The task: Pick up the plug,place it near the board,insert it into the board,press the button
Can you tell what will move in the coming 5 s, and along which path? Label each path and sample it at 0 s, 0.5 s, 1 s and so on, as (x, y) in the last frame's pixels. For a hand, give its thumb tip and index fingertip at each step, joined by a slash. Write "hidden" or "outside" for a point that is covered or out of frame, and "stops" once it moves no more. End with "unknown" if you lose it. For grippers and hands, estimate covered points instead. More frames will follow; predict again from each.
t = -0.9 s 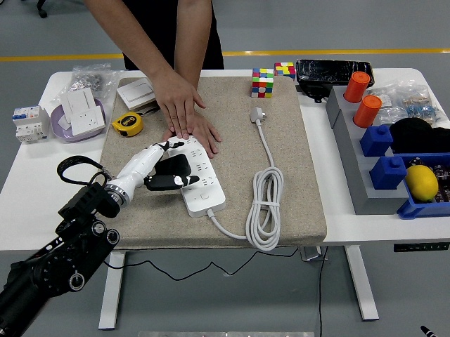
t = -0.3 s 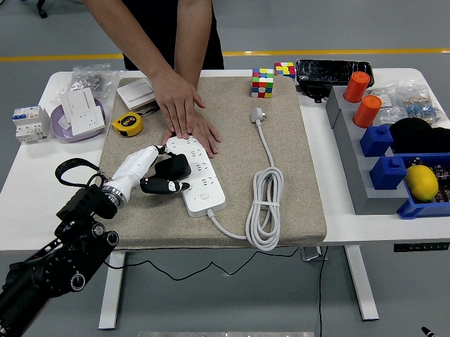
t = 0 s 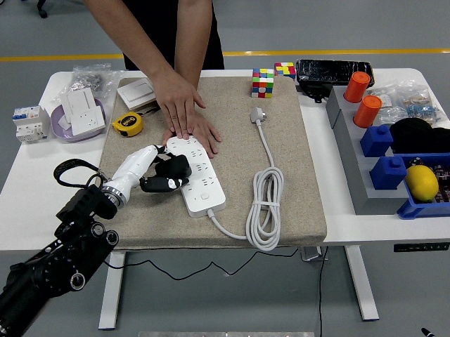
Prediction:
black plug adapter: (174, 168) (173, 168) (170, 166) (165, 161) (164, 164) (149, 159) (129, 168) (130, 173) stops
round yellow tape measure: (128, 124) (128, 124) (128, 124) (128, 124) (128, 124) (128, 123) (128, 124) (128, 124) (128, 124) (128, 124) (127, 143)
white switch plate: (138, 93) (138, 93) (138, 93) (138, 93) (138, 93) (138, 93) (138, 93) (138, 93) (138, 93) (138, 93) (122, 121)
left robot hand: (188, 181)/(172, 156) (185, 174)/(171, 155) (179, 173)/(167, 152) (173, 167)/(163, 147) (173, 168)/(162, 148) (158, 162)/(146, 140) (138, 170)/(126, 150) (140, 173)/(127, 154) (151, 166)/(134, 136) (115, 112)/(110, 105) (41, 103)/(75, 98)
human hand on the left: (205, 107)/(191, 133) (205, 107)/(191, 133) (204, 107)/(191, 133) (201, 108)/(189, 132) (202, 111)/(192, 136) (197, 111)/(193, 135) (200, 115)/(178, 144) (202, 113)/(177, 143) (182, 62)/(179, 80) (169, 44)/(165, 49) (150, 96)/(155, 101)
human hand on the right: (162, 143)/(202, 154) (162, 143)/(202, 154) (162, 142)/(202, 154) (160, 140)/(199, 152) (162, 141)/(199, 153) (162, 143)/(199, 152) (164, 135)/(200, 151) (165, 131)/(204, 150) (165, 129)/(214, 147) (191, 39)/(197, 45) (205, 41)/(209, 46)

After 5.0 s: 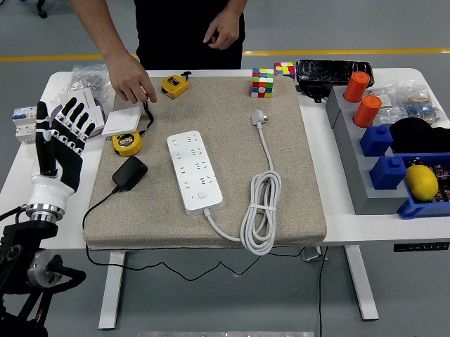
round yellow tape measure: (127, 143) (129, 146) (131, 148) (135, 124) (139, 118) (140, 118) (140, 118) (140, 118) (137, 115) (123, 103) (123, 103)
square yellow tape measure: (175, 86) (175, 86) (175, 86) (175, 86) (175, 86) (175, 86) (175, 86) (175, 86) (178, 86) (192, 86) (193, 86)
white switch plate: (122, 121) (121, 117) (131, 79) (135, 83) stops
left robot hand: (41, 103)/(75, 98) (38, 111)/(74, 108) (35, 114)/(73, 111) (33, 108)/(71, 106) (35, 104)/(71, 102) (49, 105)/(72, 102) (56, 101)/(74, 98) (70, 103)/(82, 100) (68, 102)/(77, 99) (72, 98)/(75, 93) (78, 105)/(81, 97)
right robot hand: outside outside outside outside outside outside (442, 336)/(411, 335) (442, 336)/(410, 332) (443, 336)/(411, 326) stops
human hand on the left: (150, 96)/(155, 101) (145, 108)/(128, 121) (131, 74)/(111, 94) (143, 74)/(123, 98) (119, 152)/(148, 158) (114, 169)/(149, 175) (146, 79)/(131, 93) (160, 72)/(139, 89) (151, 105)/(134, 122) (142, 87)/(116, 98) (150, 60)/(143, 59)
human hand on the right: (205, 41)/(209, 46) (194, 35)/(198, 39) (126, 82)/(134, 105) (122, 103)/(141, 123) (171, 68)/(189, 84) (194, 49)/(208, 61) (188, 88)/(196, 100) (184, 95)/(191, 106) (167, 74)/(177, 95) (187, 76)/(197, 95) (193, 77)/(205, 94)

